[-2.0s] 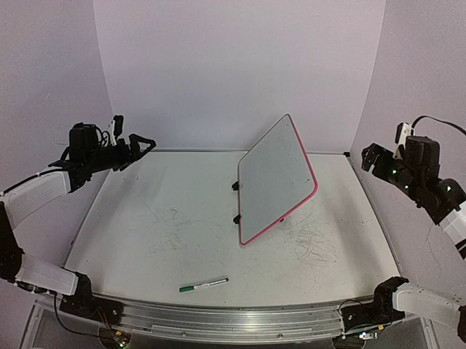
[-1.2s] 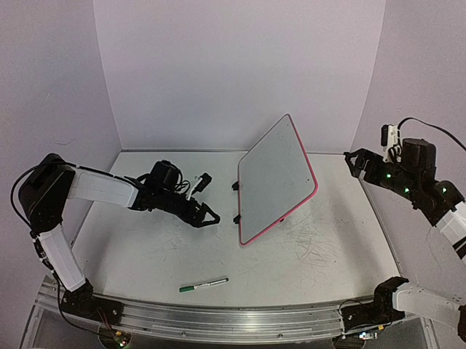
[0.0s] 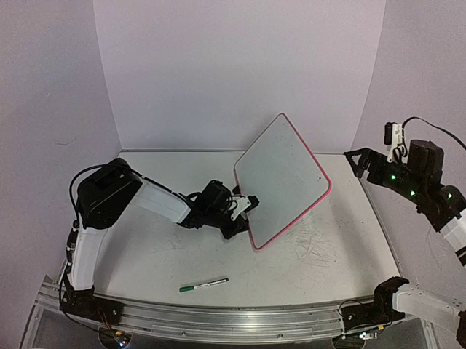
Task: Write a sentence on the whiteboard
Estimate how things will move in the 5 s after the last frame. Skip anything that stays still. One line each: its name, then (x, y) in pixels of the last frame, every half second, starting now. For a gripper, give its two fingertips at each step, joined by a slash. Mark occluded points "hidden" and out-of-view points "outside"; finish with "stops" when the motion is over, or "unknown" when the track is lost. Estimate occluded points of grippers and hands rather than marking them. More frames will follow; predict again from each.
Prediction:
pink-framed whiteboard: (280, 181) (285, 181) (288, 182) (288, 182) (290, 182) (291, 182) (292, 183) (292, 183) (289, 183) (277, 181) (260, 185)
robot's left gripper: (246, 225)/(248, 229) (266, 233)/(273, 238) (240, 225)/(258, 237) (230, 200)/(244, 206) (239, 206)/(244, 209) (251, 220)/(254, 222) (239, 226)/(258, 234) (211, 194)/(234, 200) (203, 188)/(226, 195) (185, 181)/(209, 188) (173, 174)/(197, 175)
robot's right gripper: (347, 155)/(370, 163) (351, 134)/(375, 147) (336, 139)/(361, 149) (302, 154)/(327, 158) (279, 169)/(306, 171) (278, 191)/(304, 196) (285, 236)/(306, 240) (289, 239)/(306, 245) (296, 239)/(301, 240) (295, 237)/(298, 237) (282, 236)/(285, 235)

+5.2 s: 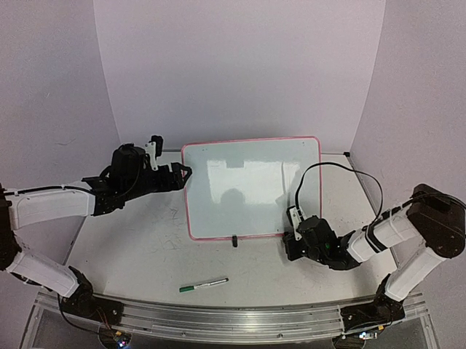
pink-framed whiteboard: (253, 188) (258, 187) (264, 187) (268, 188) (269, 190) (269, 190) (269, 190) (269, 190) (273, 190) (279, 191) (278, 191)
white marker pen: (206, 284) (206, 284) (206, 284) (206, 284) (206, 284) (206, 284) (207, 285) (219, 270) (242, 237) (246, 230) (242, 229)
green marker cap: (186, 289) (186, 289) (186, 289) (186, 289) (186, 289) (186, 289) (187, 287) (201, 265) (227, 227) (231, 221) (227, 219)
robot's left gripper: (169, 175)/(191, 172) (186, 185)/(199, 182) (203, 179)/(206, 179) (215, 181)/(217, 182) (196, 208)/(208, 210) (166, 188)/(185, 187) (158, 193)/(179, 191) (158, 193)/(179, 191) (224, 209)/(232, 209) (213, 215)/(225, 215) (218, 219)/(225, 219)
robot's right gripper: (284, 239)/(287, 238) (285, 241)/(298, 239) (279, 237)/(297, 234) (278, 226)/(298, 224) (251, 243)/(269, 231) (207, 285)/(213, 265) (209, 290)/(211, 280) (231, 277)/(231, 276) (248, 242)/(249, 240) (252, 236)/(253, 234) (246, 232)/(247, 231)

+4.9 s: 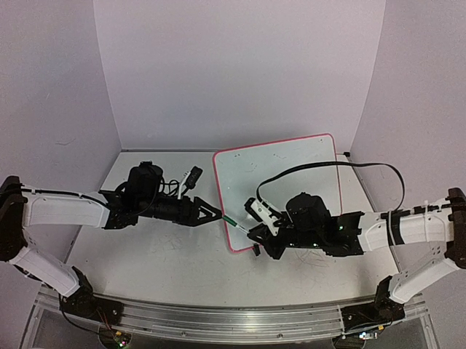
pink-framed whiteboard: (278, 191) (278, 191) (278, 191) (278, 191) (273, 193) (264, 196) (256, 198) (245, 201) (248, 201) stops
white marker pen: (243, 229) (240, 228) (265, 212) (283, 201) (279, 204) (274, 208) (270, 212) (255, 226) (231, 265) (220, 278) (222, 270)
green marker cap: (229, 220) (224, 219) (253, 200) (273, 186) (269, 190) (263, 194) (258, 198) (241, 215) (215, 260) (201, 274) (203, 268)
robot's left gripper: (212, 216)/(221, 216) (222, 220)/(227, 220) (210, 213)/(222, 213) (225, 212)/(230, 213) (225, 214)/(225, 214) (211, 215)/(211, 215) (201, 215)/(202, 216) (185, 225)/(185, 226) (189, 222)/(189, 222) (192, 220)/(192, 221) (192, 220)/(192, 220)
robot's right gripper: (249, 235)/(250, 233) (244, 232)/(245, 230) (274, 218)/(276, 217) (287, 208)/(289, 207) (284, 212)/(285, 211) (280, 217)/(282, 216) (276, 218)/(277, 217) (266, 222)/(267, 221) (236, 266)/(237, 265) (223, 281)/(224, 276) (222, 278)/(232, 264)

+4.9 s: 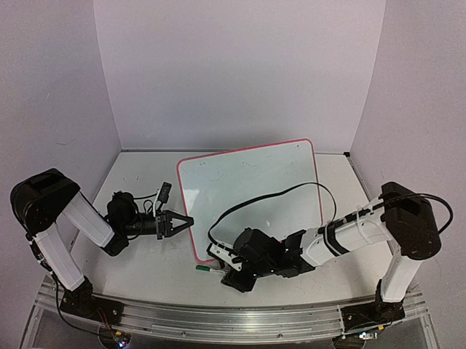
white marker pen: (222, 270) (222, 270) (222, 270) (222, 270) (222, 270) (222, 270) (222, 270) (222, 270) (221, 273) (233, 239) (247, 226)
green marker cap: (203, 268) (203, 268) (203, 268) (203, 268) (203, 268) (203, 268) (203, 268) (203, 268) (202, 270) (217, 231) (230, 215)
robot's left gripper: (192, 220)/(192, 220) (192, 220)/(192, 220) (193, 219)/(193, 219) (200, 214)/(200, 214) (205, 214)/(206, 214) (200, 216)/(200, 216) (190, 208)/(195, 210) (158, 195)/(172, 195) (156, 192)/(171, 191) (170, 180)/(181, 179) (223, 209)/(230, 212)
robot's right gripper: (223, 281)/(231, 267) (211, 259)/(225, 252) (214, 265)/(225, 260) (228, 257)/(232, 256) (239, 252)/(243, 251) (239, 252)/(244, 251) (228, 257)/(240, 244) (214, 275)/(219, 261) (216, 273)/(217, 271) (229, 246)/(230, 244) (244, 221)/(245, 220)

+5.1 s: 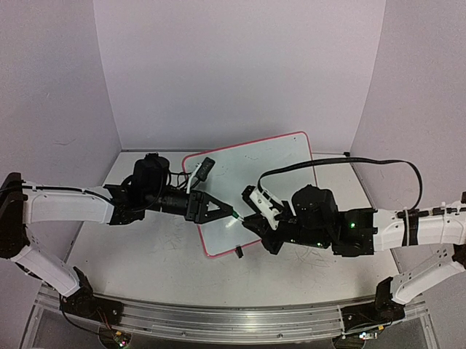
white marker pen: (250, 225) (250, 222) (249, 210) (256, 169) (261, 163) (261, 163) (260, 162) (260, 170) (259, 172) (260, 170) (296, 153)
green marker cap: (232, 213) (232, 210) (231, 201) (231, 164) (234, 159) (234, 159) (233, 159) (234, 165) (232, 167) (227, 164) (169, 143)
robot's left gripper: (226, 209)/(232, 212) (233, 214)/(236, 215) (234, 205)/(235, 206) (232, 160)/(232, 160) (239, 161)/(239, 161) (238, 160)/(238, 159) (236, 157)/(236, 157) (237, 165)/(236, 165) (235, 167)/(235, 167) (234, 166)/(234, 166) (172, 139)/(172, 139)
robot's right gripper: (244, 223)/(246, 221) (245, 224)/(246, 222) (241, 222)/(259, 205) (260, 182)/(275, 182) (254, 159)/(255, 161) (253, 160)/(253, 161) (251, 157)/(251, 158) (252, 167)/(253, 167) (249, 169)/(250, 170) (248, 170)/(248, 170) (294, 153)/(294, 153)

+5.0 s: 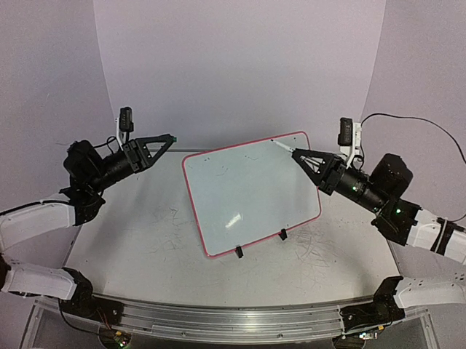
white marker pen: (296, 153) (292, 162) (290, 164) (286, 168) (283, 171) (283, 171) (280, 162) (249, 161) (230, 165) (227, 168) (216, 177)
green marker cap: (169, 139) (163, 195) hidden hidden (146, 228) stops
robot's left gripper: (172, 139)/(172, 139) (165, 200)/(167, 199) (162, 225)/(165, 224) (154, 227)/(160, 227) (150, 217)/(165, 215) (131, 216)/(150, 211) (149, 188)/(167, 179) (178, 182)/(187, 178) (173, 187)/(181, 184) (184, 182)/(187, 181) (189, 182)/(190, 182)
robot's right gripper: (294, 153)/(294, 153) (288, 163)/(289, 162) (287, 164)/(288, 164) (281, 168)/(282, 168) (279, 170)/(280, 170) (279, 173)/(280, 172) (279, 166)/(280, 166) (230, 159)/(231, 158) (226, 164)/(228, 163) (222, 167)/(223, 165) (210, 176)/(212, 174)

